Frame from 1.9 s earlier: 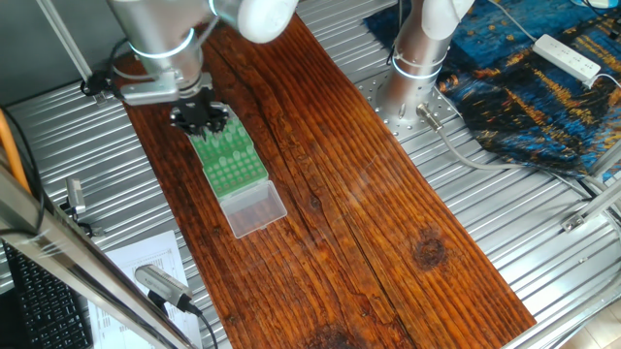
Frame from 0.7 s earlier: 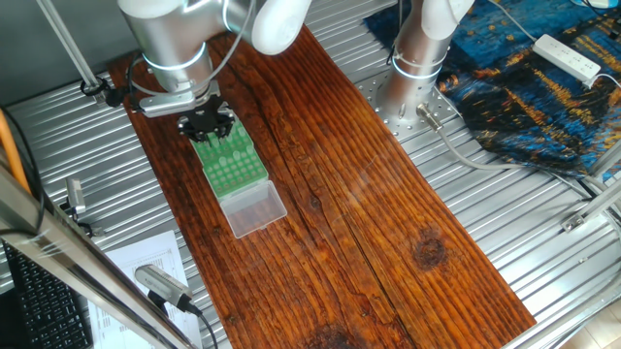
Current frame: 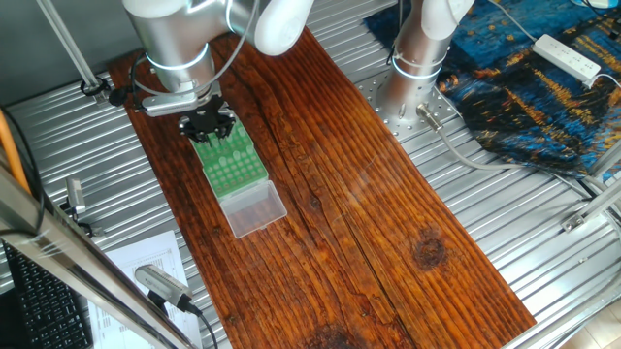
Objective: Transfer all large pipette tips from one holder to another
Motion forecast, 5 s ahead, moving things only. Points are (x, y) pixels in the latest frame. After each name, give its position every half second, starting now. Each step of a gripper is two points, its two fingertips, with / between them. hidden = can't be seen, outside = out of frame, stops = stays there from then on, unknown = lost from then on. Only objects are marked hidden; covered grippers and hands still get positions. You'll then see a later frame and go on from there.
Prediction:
clear large pipette tip: (216, 147) (216, 147) (216, 146) (214, 145) (212, 143) (210, 141) (207, 135) (205, 128) (201, 124) (199, 123) (203, 129)
gripper: (219, 144)/(211, 146) (217, 144)/(213, 145) (216, 141)/(212, 142) (212, 143)/(208, 143) (210, 138)/(206, 139) (206, 131)/(202, 132) (202, 121)/(198, 123) (196, 111)/(192, 113) (191, 106)/(186, 107) (193, 109)/(188, 111) (197, 117)/(192, 118)

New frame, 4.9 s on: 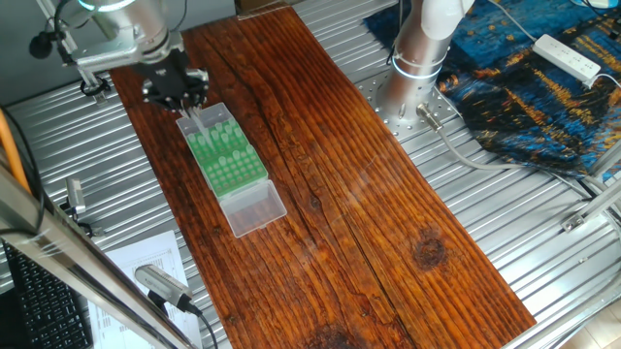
clear large pipette tip: (202, 128) (205, 133) (205, 137) (203, 142) (202, 144) (202, 146) (201, 146) (200, 149) (211, 171) stops
gripper: (194, 114)/(190, 115) (197, 117)/(192, 118) (198, 119)/(193, 119) (200, 128)/(195, 128) (197, 130)/(192, 130) (197, 132)/(192, 132) (197, 132)/(192, 132) (196, 135)/(191, 135) (196, 136)/(187, 137) (198, 132)/(189, 133) (210, 123)/(201, 124)

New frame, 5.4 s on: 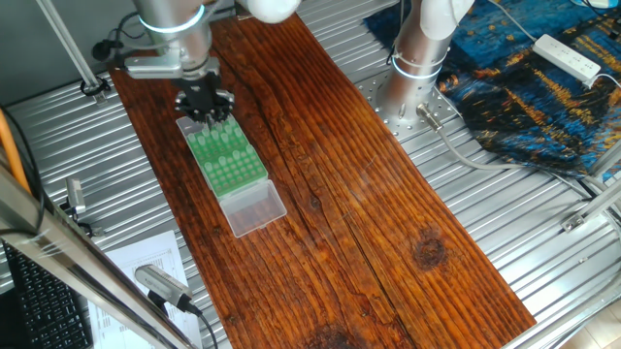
gripper: (214, 128)/(213, 128) (224, 139)/(215, 139) (229, 140)/(221, 140) (230, 140)/(221, 141) (230, 142)/(219, 143) (233, 140)/(216, 141) (229, 140)/(221, 141) (227, 140)/(223, 141) (226, 140)/(222, 140) (223, 134)/(219, 135) (220, 125)/(216, 126)

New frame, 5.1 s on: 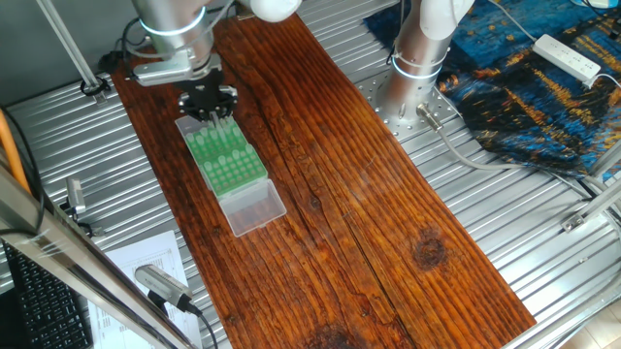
clear large pipette tip: (221, 132) (218, 130) (216, 126) (215, 122) (216, 122) (221, 127) (228, 133) (231, 138) (233, 141) (236, 142) (238, 142)
gripper: (218, 125)/(214, 126) (213, 121)/(209, 122) (213, 117)/(209, 118) (211, 110)/(207, 111) (208, 108)/(203, 109) (213, 109)/(208, 110) (219, 117)/(214, 117) (224, 125)/(220, 126) (225, 128)/(221, 129) (230, 129)/(225, 129) (230, 129)/(226, 130)

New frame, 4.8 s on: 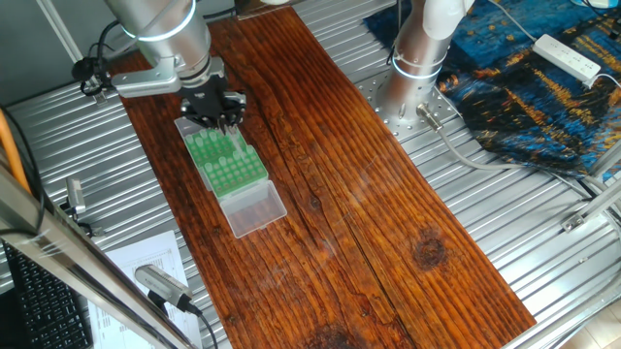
clear large pipette tip: (237, 142) (240, 141) (240, 140) (240, 140) (239, 139) (239, 139) (239, 140) (240, 140) (241, 144) (242, 149) (244, 154)

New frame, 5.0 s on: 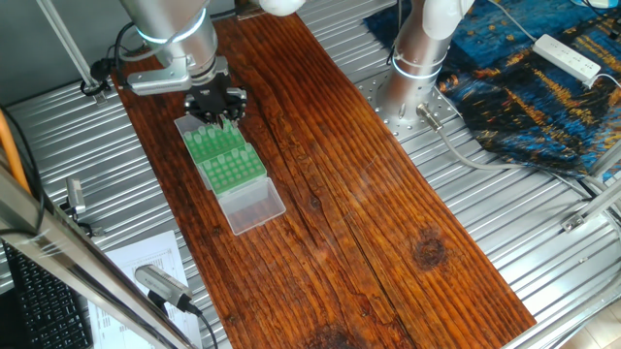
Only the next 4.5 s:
gripper: (232, 124)/(223, 125) (238, 120)/(229, 121) (242, 119)/(234, 121) (238, 122)/(231, 126) (240, 125)/(233, 130) (244, 124)/(238, 129) (239, 126)/(232, 130) (245, 122)/(232, 131) stops

